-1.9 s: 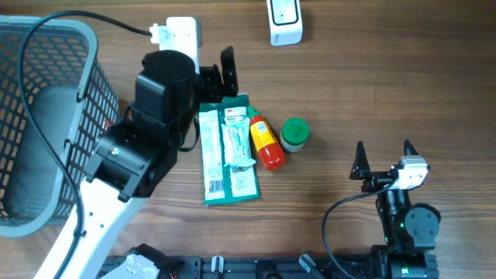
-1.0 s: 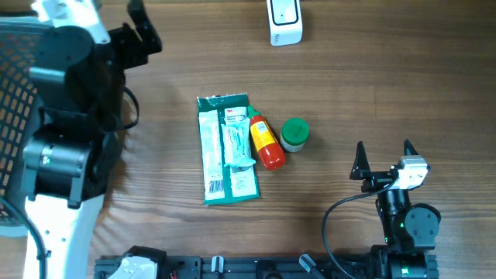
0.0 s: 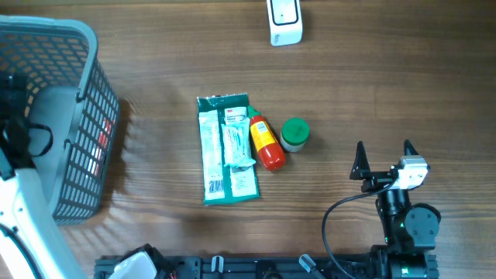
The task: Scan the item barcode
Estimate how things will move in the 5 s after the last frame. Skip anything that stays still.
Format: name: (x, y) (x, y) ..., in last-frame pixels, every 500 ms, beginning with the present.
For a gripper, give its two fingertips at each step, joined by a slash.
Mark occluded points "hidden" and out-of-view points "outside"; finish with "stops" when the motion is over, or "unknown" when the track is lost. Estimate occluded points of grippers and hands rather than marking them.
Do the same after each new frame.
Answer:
small pink and white packet: hidden hidden hidden hidden hidden hidden (62, 122) (61, 109) (60, 97) hidden hidden
robot's left gripper: outside (53, 150)/(58, 107) (73, 166)/(85, 128) (82, 176)/(97, 140) (90, 177)/(101, 150) (91, 172)/(99, 153) (62, 144)/(68, 121) (59, 117)/(65, 94) (52, 106)/(58, 84) (113, 90)/(125, 74) (199, 110)/(220, 103)

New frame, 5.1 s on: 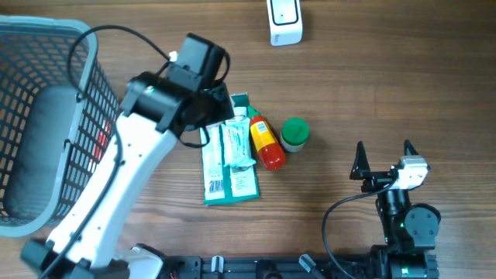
red stick sachet: (99, 146) (99, 146) (99, 146) (99, 146) hidden (99, 146) (99, 146) (99, 146) (99, 146) (102, 146) (84, 151)
robot's left gripper: (205, 112)/(225, 106) (243, 115)/(262, 111) (255, 120)/(282, 116) (232, 104)/(275, 98) (165, 46)/(220, 35) (46, 20)/outside outside/(44, 15) (3, 103)/(22, 57) (68, 141)/(46, 106) (100, 153)/(70, 134) (90, 158)/(62, 137)

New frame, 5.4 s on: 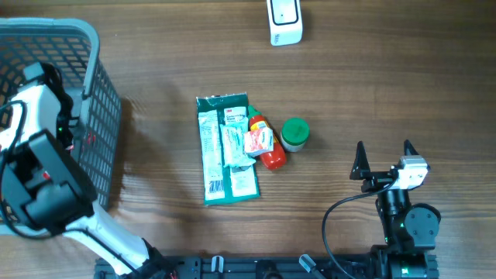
red stick sachet: (69, 156) (73, 153) (77, 157) (43, 117) (53, 97) (202, 94) (300, 97) (327, 110) hidden (312, 110) (312, 110)
robot's left gripper: (58, 165)/(39, 136) (77, 161)/(59, 131) (73, 174)/(72, 173) (26, 136)/(25, 136) (16, 98)/(16, 98) (204, 74)/(204, 74) (307, 78)/(307, 78) (327, 103)/(327, 103) (325, 103)/(329, 102) (300, 85)/(340, 83) (204, 8)/(258, 10)

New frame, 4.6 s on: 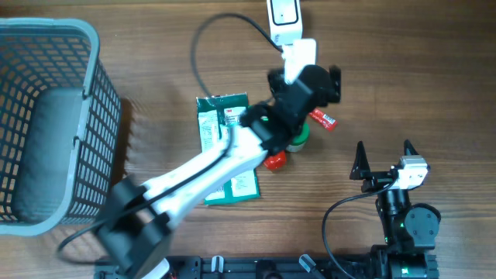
robot's left gripper: (289, 64)/(333, 65) (188, 6)/(244, 7) (34, 22)/outside outside outside/(9, 55) (29, 138)/(63, 116) (27, 167)/(53, 139) (42, 187)/(68, 155) (39, 193)/(65, 162) (39, 193)/(65, 162) (87, 159)/(144, 159)
robot's right gripper: (360, 142)/(403, 141) (360, 142)/(403, 141) (360, 142)/(403, 141) (361, 143)/(405, 141) (345, 147)/(377, 141) (359, 140)/(363, 147) (348, 148)/(361, 157) (336, 150)/(347, 158) (348, 138)/(371, 164) (335, 121)/(361, 147) (303, 116)/(338, 125)

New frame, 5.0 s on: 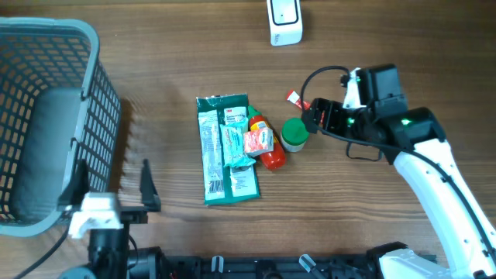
small jar with green lid: (295, 135) (295, 135) (297, 135) (301, 135) (305, 135) (308, 136) (308, 136) (308, 136) (306, 134) (300, 129) (301, 142)
robot's left gripper: (87, 159)/(144, 159) (101, 162)/(156, 166) stops
robot's right gripper: (303, 116)/(338, 125) (291, 115)/(328, 114) (286, 132)/(308, 127) (304, 126)/(325, 139) (312, 121)/(321, 147) (302, 94)/(325, 126) (298, 125)/(333, 109) (295, 151)/(324, 136) (294, 143)/(317, 143) (283, 133)/(317, 138) (292, 145)/(314, 150)

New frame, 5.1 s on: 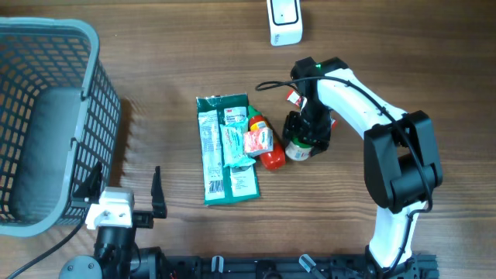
small jar with green lid: (301, 145) (292, 150) (287, 152) (291, 143) (296, 127) hidden (295, 17) (328, 13) hidden hidden hidden
robot's left gripper: (102, 162)/(156, 167) (102, 162)/(156, 167) (102, 162)/(156, 167) (102, 162)/(156, 167) (102, 162)/(156, 167) (102, 162)/(156, 167) (102, 162)/(156, 167) (102, 162)/(156, 167) (102, 162)/(156, 167) (110, 169)/(161, 174) (126, 192)/(171, 198)
robot's right gripper: (287, 148)/(309, 155) (278, 157)/(301, 169) (271, 147)/(294, 164) (271, 138)/(293, 155) (281, 119)/(304, 133) (291, 41)/(315, 52) (283, 7)/(304, 15) (293, 8)/(313, 17) outside outside outside

